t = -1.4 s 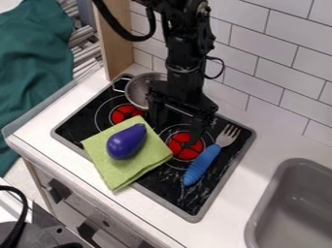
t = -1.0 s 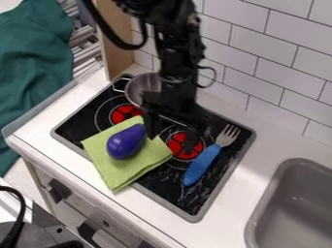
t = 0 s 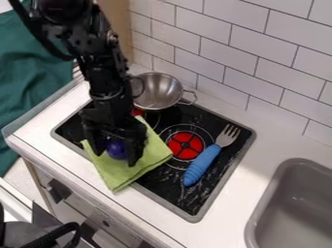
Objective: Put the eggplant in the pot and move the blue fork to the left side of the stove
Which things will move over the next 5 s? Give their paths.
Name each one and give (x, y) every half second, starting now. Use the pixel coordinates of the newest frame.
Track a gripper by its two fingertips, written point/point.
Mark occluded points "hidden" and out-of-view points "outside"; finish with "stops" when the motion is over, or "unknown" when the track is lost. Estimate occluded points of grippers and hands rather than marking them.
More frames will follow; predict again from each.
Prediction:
purple eggplant: (127, 141) (125, 139) (130, 115) (138, 108) (147, 100) (154, 96) stops
blue-handled fork: (210, 156) (210, 156) (210, 156) (210, 156) (210, 156) (210, 156) (210, 156) (210, 156) (209, 156) (206, 158) (204, 128)
black gripper: (98, 154)/(132, 166) (100, 154)/(130, 163) (105, 129)/(136, 137) (116, 120)/(147, 128) (126, 110)/(157, 119) (144, 104)/(178, 116) (172, 136)/(212, 151) (178, 156)/(216, 172) (189, 154)/(217, 166) (196, 155)/(216, 163) (194, 125)/(214, 135)

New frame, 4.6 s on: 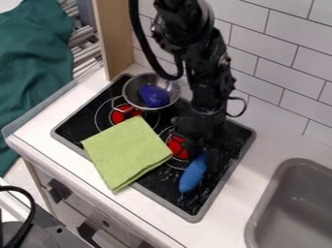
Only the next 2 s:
blue-handled fork: (204, 161) (191, 123) (127, 95) (101, 98) (76, 102)
black gripper: (193, 156)/(213, 165) (181, 120)/(201, 129) (118, 94)/(137, 100) (92, 98)/(109, 105) (66, 102)/(80, 110)

